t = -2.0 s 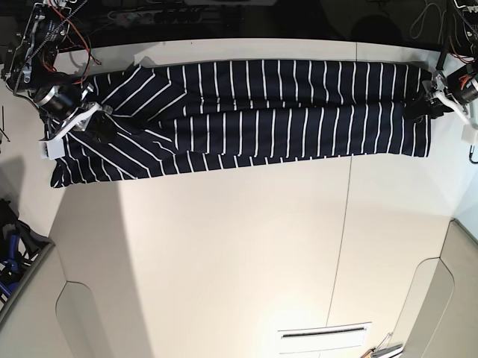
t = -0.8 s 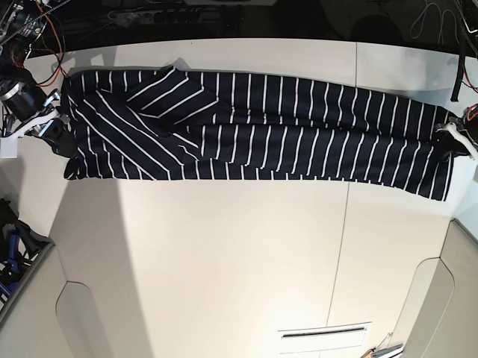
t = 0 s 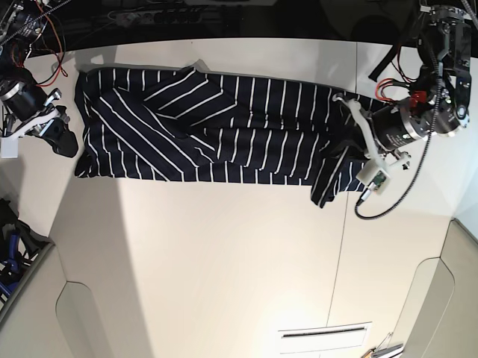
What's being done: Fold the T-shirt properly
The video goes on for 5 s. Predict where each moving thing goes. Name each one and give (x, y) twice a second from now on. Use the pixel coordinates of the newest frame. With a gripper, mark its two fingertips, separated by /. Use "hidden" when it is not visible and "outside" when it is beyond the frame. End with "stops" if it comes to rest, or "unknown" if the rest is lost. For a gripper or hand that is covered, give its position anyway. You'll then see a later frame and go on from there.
navy T-shirt with white stripes: (220, 129) (217, 130) (218, 129) (218, 129) (218, 129) (183, 141) (149, 153) (139, 162) (190, 158) (196, 158) (202, 156)
robot's left gripper: (327, 153)/(325, 151) (291, 165)/(275, 151) (256, 154)/(235, 132) (261, 155)/(239, 133) (275, 161)/(253, 141) (318, 172)/(294, 157) (332, 138)/(309, 125) (312, 110)/(290, 96) (305, 100)/(284, 88) (301, 96)/(281, 85) (296, 92)/(277, 80)
robot's right gripper: (73, 156)/(73, 156) (76, 153)/(72, 152) (84, 150)/(66, 145) (97, 136)/(83, 128) (125, 135)/(109, 131) (115, 132)/(113, 132) (30, 166)/(28, 165) (49, 214)/(47, 214) (202, 188)/(199, 191) (259, 128)/(245, 149) (271, 130)/(260, 154)

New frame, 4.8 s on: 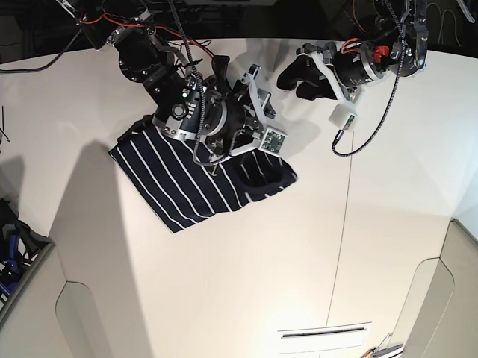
navy T-shirt with white stripes: (201, 157) (202, 156) (204, 155) (204, 155) (207, 152) (215, 153) (224, 155) (224, 155) (224, 155) (225, 156) (229, 158)
robot's left gripper: (296, 92)/(277, 80) (306, 110)/(299, 106) (259, 109)/(258, 107) (213, 97)/(212, 96) (220, 86)/(218, 85) (272, 133)/(270, 132) (313, 165)/(312, 164) (310, 150)/(309, 150) (267, 107)/(266, 106) (272, 103)/(271, 102) (277, 124)/(276, 123)
robot's right gripper: (270, 119)/(259, 143) (269, 171)/(257, 190) (181, 263)/(180, 263) (151, 244)/(150, 244) (169, 209)/(168, 209) (168, 204)/(168, 204) (172, 191)/(172, 191) (153, 223)/(152, 223) (165, 230)/(165, 230) (182, 215)/(182, 215) (181, 198)/(181, 198)

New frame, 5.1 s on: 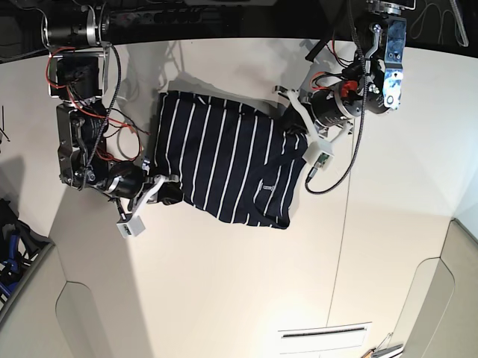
navy T-shirt with white stripes: (229, 158) (241, 163) (250, 173) (255, 168) stops
robot's left gripper: (278, 126)/(277, 125) (289, 154)/(288, 153) (295, 187)/(294, 187) (284, 204)/(283, 203) (339, 207)/(338, 207) (352, 125)/(350, 125) (354, 27)/(353, 26) outside outside outside outside
robot's right gripper: (181, 197)/(181, 197) (188, 188)/(187, 188) (198, 172)/(198, 172) (220, 145)/(220, 145) (165, 153)/(164, 153) (149, 87)/(149, 87) (134, 32)/(133, 32) outside outside outside outside

